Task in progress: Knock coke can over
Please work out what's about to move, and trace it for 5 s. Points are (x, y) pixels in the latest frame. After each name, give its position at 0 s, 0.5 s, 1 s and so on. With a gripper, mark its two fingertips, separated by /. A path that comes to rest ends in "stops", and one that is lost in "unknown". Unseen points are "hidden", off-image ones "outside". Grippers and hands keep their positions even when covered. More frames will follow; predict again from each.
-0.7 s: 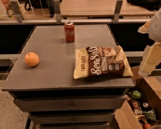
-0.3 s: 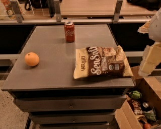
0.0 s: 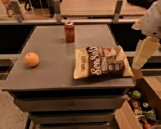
robot gripper: (136, 67)/(133, 27) (123, 53)/(122, 19) (112, 43)/(114, 15) (102, 37)/(108, 13) (96, 35)/(103, 13) (91, 37)/(98, 15) (86, 39)/(94, 17) (80, 41)/(89, 20) (75, 43)/(84, 23) (71, 43)/(81, 24) (68, 43)/(77, 25)

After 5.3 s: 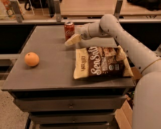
red coke can: (70, 32) (68, 32) (68, 31) (69, 29) (72, 27) (76, 26) (80, 27) (84, 29) (87, 31) (88, 35) (87, 40)
robot gripper: (66, 44)/(75, 27) (64, 39)/(71, 29) (64, 35)/(69, 28) (65, 33)/(69, 26) (69, 31)/(73, 24) (73, 30)/(76, 22) (78, 33)/(80, 25) (82, 35)/(83, 27) (86, 37)/(87, 30) (87, 41)/(88, 34) (88, 45)/(89, 38)

